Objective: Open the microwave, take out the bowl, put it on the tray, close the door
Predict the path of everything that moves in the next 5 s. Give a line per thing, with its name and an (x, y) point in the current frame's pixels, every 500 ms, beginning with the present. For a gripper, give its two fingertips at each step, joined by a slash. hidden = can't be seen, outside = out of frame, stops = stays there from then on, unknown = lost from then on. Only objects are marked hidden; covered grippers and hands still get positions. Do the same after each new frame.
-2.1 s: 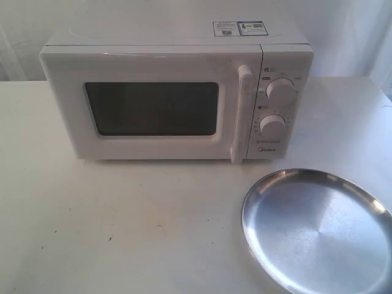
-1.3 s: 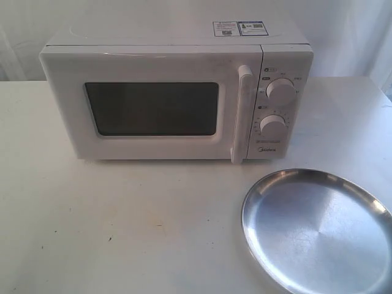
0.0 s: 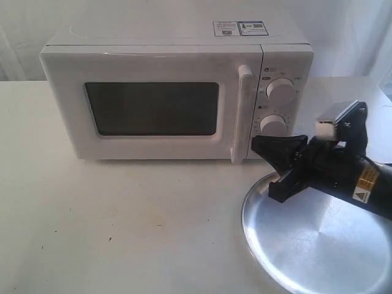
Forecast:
white microwave door: (154, 104) (154, 104) (154, 104) (154, 104) (154, 104) (154, 104) (154, 104) (154, 104) (153, 106) (151, 117) (149, 128)
robot's right gripper: (251, 141)/(251, 141) (243, 130)/(265, 117) (229, 135)/(243, 121) (235, 129)/(240, 125) (230, 131)/(235, 126) (224, 132)/(233, 124) (224, 131)/(231, 125) (223, 136)/(229, 130) (223, 138)/(229, 132) (204, 194)/(206, 185) (204, 196)/(208, 180)

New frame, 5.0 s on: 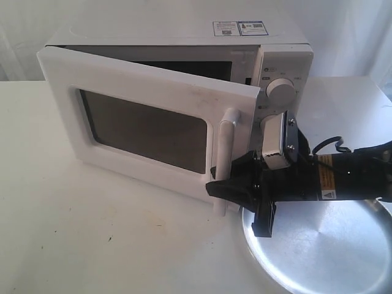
white microwave door: (149, 128) (151, 126) (148, 132) (147, 133) (125, 152) (104, 170) (73, 176) (36, 175) stops
robot's right gripper: (204, 196)/(208, 180) (204, 209)/(212, 181) (211, 207)/(217, 184) (228, 202)/(237, 180) (272, 154)/(272, 153) (241, 131)/(241, 131) (215, 136)/(215, 136) (174, 122)/(186, 102) (162, 113)/(173, 90) (170, 112)/(172, 109) (154, 115)/(156, 112)

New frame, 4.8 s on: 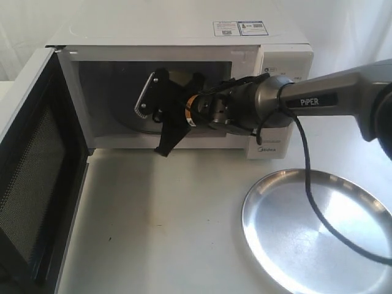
white microwave door: (36, 175) (36, 175) (36, 175) (36, 175) (36, 175) (36, 175) (36, 175) (36, 175) (89, 179) (129, 138) (153, 110)
cream bowl: (173, 91) hidden hidden hidden hidden (331, 228) stops
robot's right gripper: (157, 115)/(158, 113) (219, 168)/(222, 166) (296, 246)/(299, 244) (288, 234)/(298, 228) (206, 205)/(229, 192) (40, 68)/(41, 68) outside outside outside (95, 61)/(95, 60) (153, 100)/(153, 100)

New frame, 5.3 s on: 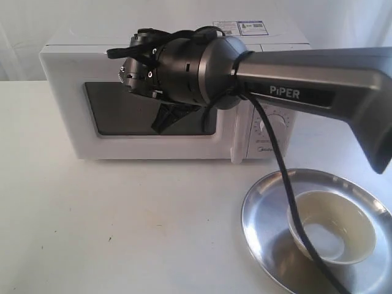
robot's right gripper: (200, 91)/(200, 91) (121, 119)/(121, 119) (69, 101)/(70, 101) (292, 172)/(292, 172) (320, 162)/(320, 162) outside outside outside outside outside outside

